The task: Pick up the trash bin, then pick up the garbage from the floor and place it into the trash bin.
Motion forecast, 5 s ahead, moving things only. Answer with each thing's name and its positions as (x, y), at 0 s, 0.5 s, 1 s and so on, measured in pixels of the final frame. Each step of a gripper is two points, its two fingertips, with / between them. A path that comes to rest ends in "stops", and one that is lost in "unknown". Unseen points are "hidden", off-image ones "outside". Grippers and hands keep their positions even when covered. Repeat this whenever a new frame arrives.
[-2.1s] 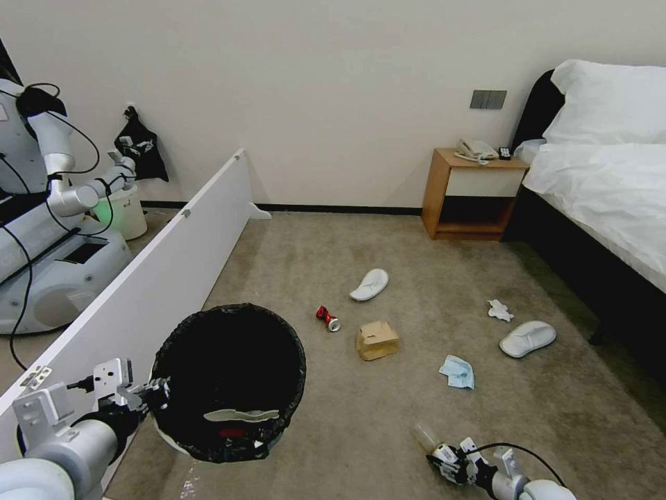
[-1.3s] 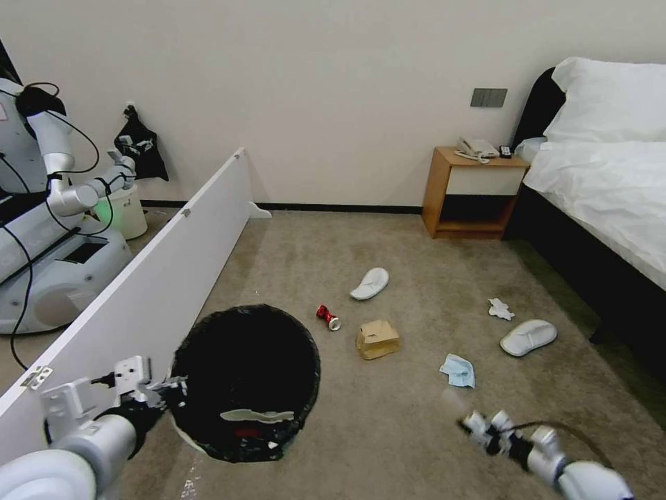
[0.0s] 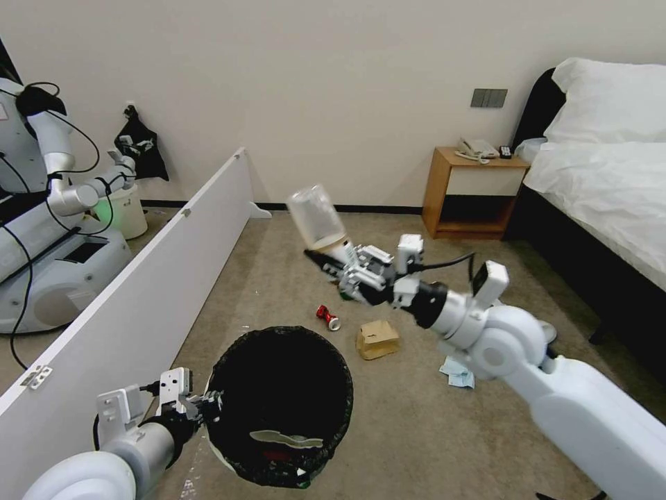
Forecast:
trash bin with black liner: (279, 407) (279, 407) (278, 406) (283, 410) (288, 416) (286, 411) (262, 393) (239, 387) (223, 388) (217, 389) (225, 387)
clear plastic bottle: (324, 231) (296, 294) (282, 337) (290, 382) (302, 427) (309, 437) (290, 420) (267, 412) (251, 413) (247, 414) (254, 411)
robot's left gripper: (223, 390)/(225, 390) (223, 390)/(224, 390) (225, 390)/(226, 390) (230, 393)/(232, 393) (234, 396)/(235, 396) (231, 397)/(232, 396) (208, 385)/(209, 385) (183, 378)/(185, 378) (167, 383)/(168, 382) (161, 387)/(162, 386) (169, 385)/(170, 384)
robot's right gripper: (321, 244)/(313, 255) (282, 313)/(274, 327) (283, 350)/(276, 365) (282, 356)/(274, 373) (292, 353)/(274, 392) (298, 344)/(279, 389) (402, 291)/(375, 315) (495, 317)/(455, 336) (532, 359)/(485, 372) (527, 388)/(479, 395) (515, 394)/(469, 403)

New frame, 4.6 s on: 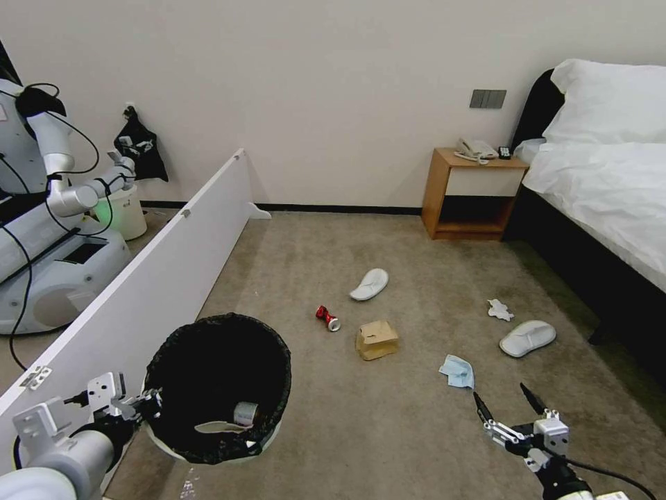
light blue face mask: (458, 372) (460, 380) (466, 394) (475, 414) (483, 434) (494, 460) (501, 475) stops
brown paper bag: (378, 341) (378, 347) (380, 358) (383, 376) (386, 393) (391, 414) (393, 426) stops
robot's right gripper: (526, 388)/(479, 396) (514, 393)/(469, 402) (513, 392)/(468, 401) (515, 394)/(470, 403) (515, 396)/(470, 405) (518, 395)/(473, 404) (527, 402)/(481, 410) (532, 435)/(490, 441) (513, 448)/(475, 453) (523, 464)/(484, 467) (527, 474)/(487, 475)

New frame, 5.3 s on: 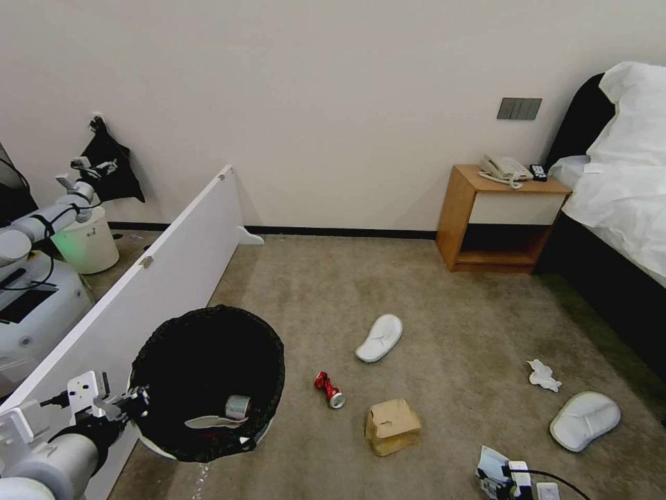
trash bin with black liner: (207, 383) (209, 383) (211, 383) (226, 390) (236, 395) (235, 393) (236, 392) (237, 396) (237, 398) (237, 396) (222, 388)
clear plastic bottle: (238, 407) (241, 407) (243, 407) (256, 415) (263, 420) (263, 418) (261, 417) (254, 421) (255, 422) hidden hidden
light blue face mask: (498, 473) (503, 455) (508, 436) (446, 355) (336, 290) (243, 304) (224, 347) (230, 366) (233, 393) (249, 415) (236, 409)
robot's left gripper: (149, 384)/(151, 383) (151, 383)/(152, 382) (155, 383)/(156, 383) (177, 388)/(178, 388) (179, 390)/(180, 389) (179, 388)/(180, 388) (179, 386)/(180, 385) (179, 385)/(181, 384) (180, 385)/(181, 385) (181, 385)/(182, 385) (168, 386)/(169, 386)
robot's right gripper: (515, 474)/(481, 473) (510, 473)/(497, 473) (517, 443)/(517, 443) (465, 340)/(465, 340) (333, 286)/(333, 286) (237, 306)/(237, 306) (230, 351)/(229, 351) (243, 370)/(241, 371) (251, 365)/(229, 382) (258, 353)/(222, 385) (303, 295)/(269, 321)

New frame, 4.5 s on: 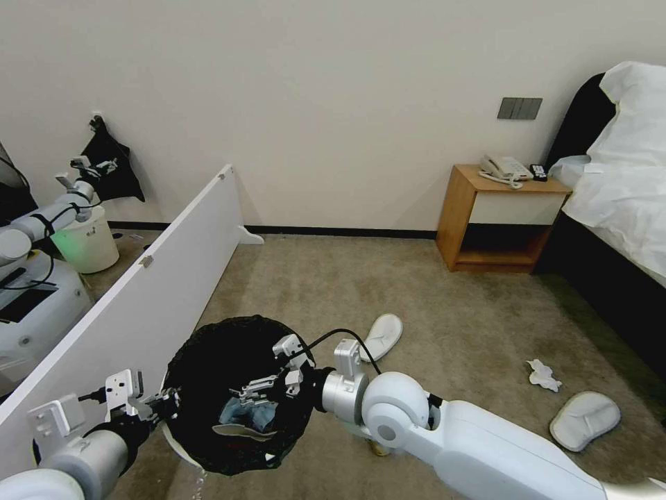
trash bin with black liner: (237, 396) (222, 388) (209, 382) (207, 379) (211, 381) (212, 381) (211, 380) stops
light blue face mask: (249, 415) (236, 409) (225, 403) (225, 400) (227, 402) (227, 402) (227, 401) stops
robot's left gripper: (181, 385)/(182, 385) (168, 386)/(169, 386) (153, 383)/(154, 383) (152, 380)/(153, 380) stops
robot's right gripper: (258, 353)/(222, 385) (303, 295)/(269, 321) (391, 289)/(358, 300) (452, 352)/(415, 364) (457, 389)/(426, 418) (442, 417)/(432, 463) (453, 415)/(446, 459) (446, 396)/(438, 436) (431, 392)/(425, 431) (422, 398)/(417, 437) (418, 400)/(414, 439)

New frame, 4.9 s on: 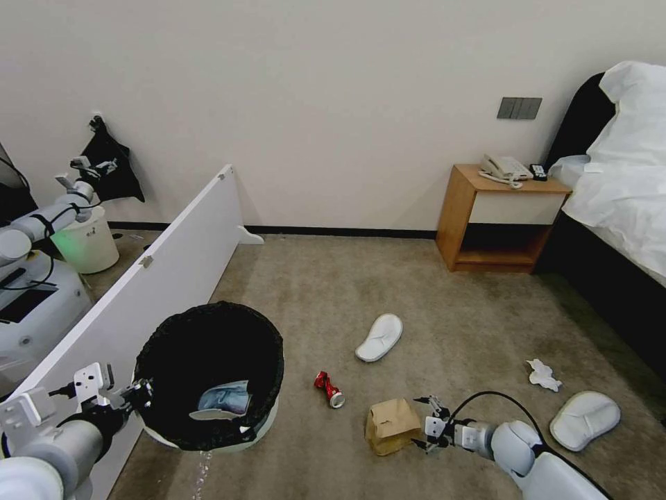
trash bin with black liner: (208, 377) (209, 377) (210, 377) (210, 378) (209, 378) (219, 381) (234, 386) (249, 394) stops
light blue face mask: (224, 398) (225, 398) (225, 399) (225, 400) (224, 400) (233, 403) (248, 409) (261, 416) (265, 422) (265, 420) (266, 417)
brown paper bag: (393, 427) (389, 421) (384, 415) (378, 411) (375, 410) (385, 380) (401, 331) (399, 282) (306, 264) (246, 303) (238, 343)
robot's left gripper: (154, 378)/(155, 377) (155, 378)/(156, 378) (155, 379)/(156, 378) (155, 379)/(156, 379) (154, 379)/(155, 379) (154, 379)/(155, 378) (172, 379)/(173, 379) (196, 386)/(197, 385) (201, 393)/(202, 393) (198, 390)/(199, 390) (198, 388)/(199, 388)
robot's right gripper: (418, 401)/(415, 440) (414, 397)/(410, 435) (406, 392)/(401, 427) (389, 394)/(386, 411) (377, 411)/(377, 411) (390, 400)/(389, 400) (416, 349)/(416, 349) (414, 297)/(414, 297) (327, 273)/(327, 273) (263, 316)/(263, 317) (260, 370)/(260, 371)

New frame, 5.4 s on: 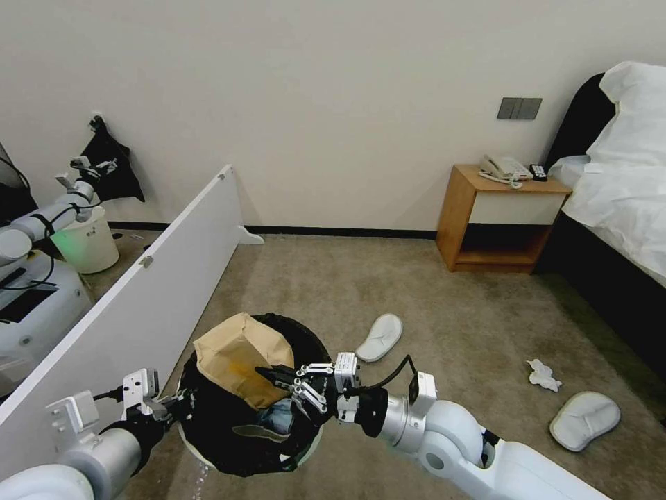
trash bin with black liner: (254, 395) (256, 399) (246, 392) (211, 380) (195, 378) stops
light blue face mask: (267, 416) (265, 424) (256, 419) (225, 407) (210, 405) stops
brown paper bag: (243, 360) (273, 401) (266, 398) (233, 384) (218, 382) stops
robot's left gripper: (200, 388)/(201, 387) (202, 390)/(203, 390) (191, 388)/(192, 388) (155, 382)/(156, 381) (129, 381)/(130, 380) (130, 381)/(131, 380) (134, 381)/(135, 380) stops
robot's right gripper: (263, 371)/(263, 371) (268, 358)/(257, 379) (293, 318)/(266, 367) (399, 285)/(365, 304) (438, 340)/(401, 353) (441, 382)/(402, 393) (438, 387)/(399, 398) stops

